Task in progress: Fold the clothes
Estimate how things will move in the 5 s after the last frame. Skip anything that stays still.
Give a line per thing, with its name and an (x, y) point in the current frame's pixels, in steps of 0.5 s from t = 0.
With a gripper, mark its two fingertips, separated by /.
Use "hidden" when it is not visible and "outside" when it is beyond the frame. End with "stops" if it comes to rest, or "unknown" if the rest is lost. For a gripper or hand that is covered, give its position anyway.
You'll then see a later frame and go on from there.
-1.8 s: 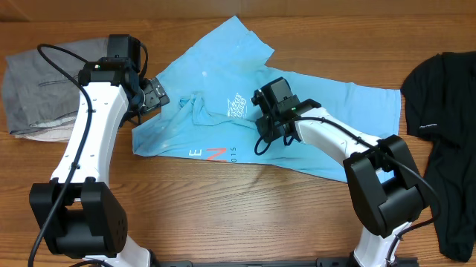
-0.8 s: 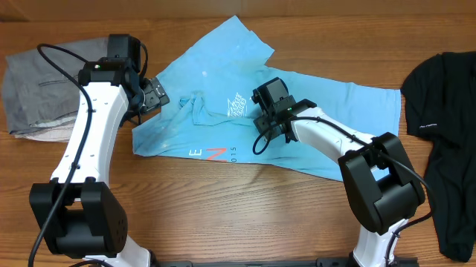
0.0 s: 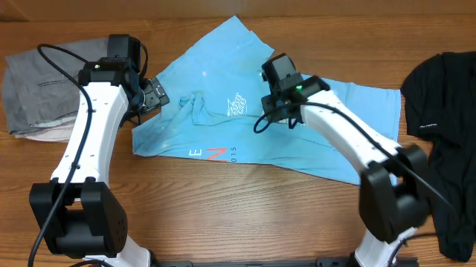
robot's right gripper: (273, 111)/(282, 107) (275, 136)/(276, 136) (274, 141)/(275, 141) (278, 134)/(278, 134) (284, 129)/(284, 129) (269, 135)/(269, 135) (270, 136)/(270, 136) (272, 133)/(273, 133) (275, 125)/(275, 125) (278, 110)/(279, 110) (288, 107)/(289, 107)

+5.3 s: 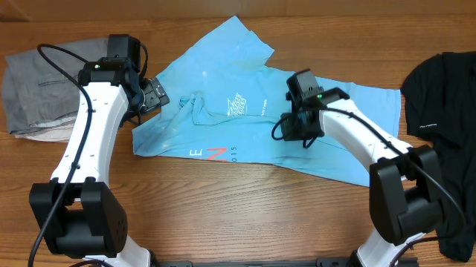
robot's right gripper: (291, 135)/(292, 134) (298, 141)/(299, 141) (301, 133)/(302, 133) (305, 116)/(307, 116) (328, 126)/(340, 128) (365, 141)/(374, 147) (374, 150)/(383, 159) (371, 153)/(379, 160) (373, 152)/(380, 158) (377, 150)/(383, 156) (381, 151)/(385, 155)

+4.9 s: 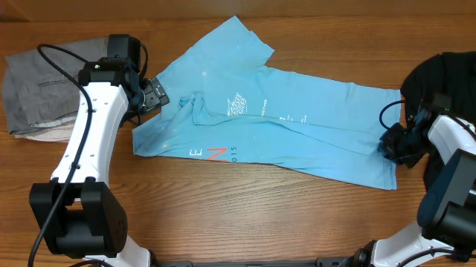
robot's right gripper: (380, 151)/(385, 156) (384, 151)/(384, 151) (386, 117)/(386, 118) (391, 106)/(392, 108) (381, 104)/(385, 108) (324, 103)/(328, 105) (219, 112)/(230, 108) (201, 119)/(213, 114) (193, 124)/(205, 118) (194, 124)/(206, 119) (202, 116)/(202, 116)

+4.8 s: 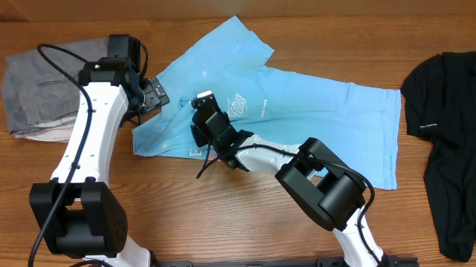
robot's left gripper: (124, 120)/(157, 102) (124, 120)/(157, 102) (124, 120)/(157, 102) (124, 120)/(157, 102) (124, 120)/(157, 102) (135, 108)/(156, 95) (182, 89)/(191, 84) (174, 102)/(185, 98) (179, 101)/(182, 100) (175, 83)/(175, 83) (170, 80)/(172, 79)
robot's right gripper: (200, 119)/(201, 118) (216, 109)/(216, 109) (230, 100)/(230, 100) (230, 89)/(246, 87) (317, 59)/(355, 68) (376, 61)/(415, 79) stops

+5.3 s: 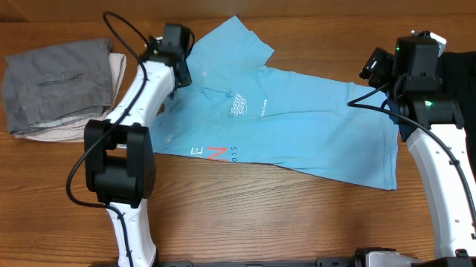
light blue t-shirt: (267, 113) (267, 113) (267, 113) (265, 113) (257, 114) stops
robot's left gripper: (155, 80)/(172, 76) (134, 43)/(150, 38) (151, 79)/(166, 76) (148, 94)/(155, 93) (135, 103)/(146, 100) (152, 12)/(170, 9) outside (201, 17)/(218, 20) (203, 33)/(218, 37) (196, 43)/(211, 46) (193, 36)/(211, 39)

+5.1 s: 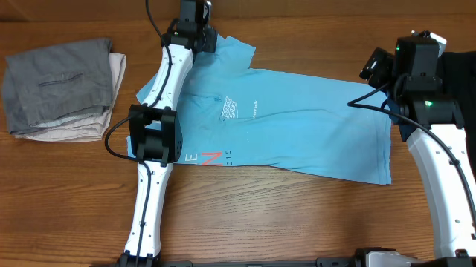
robot's left gripper: (193, 32)/(211, 34) (194, 22)/(211, 23) (191, 35)/(208, 36) (195, 39)/(206, 39) (194, 30)/(208, 31) (195, 28)/(211, 29) (194, 46)/(209, 48) (191, 31)/(210, 33) (193, 36)/(207, 37) (198, 58)/(203, 58) (197, 52)/(203, 52)

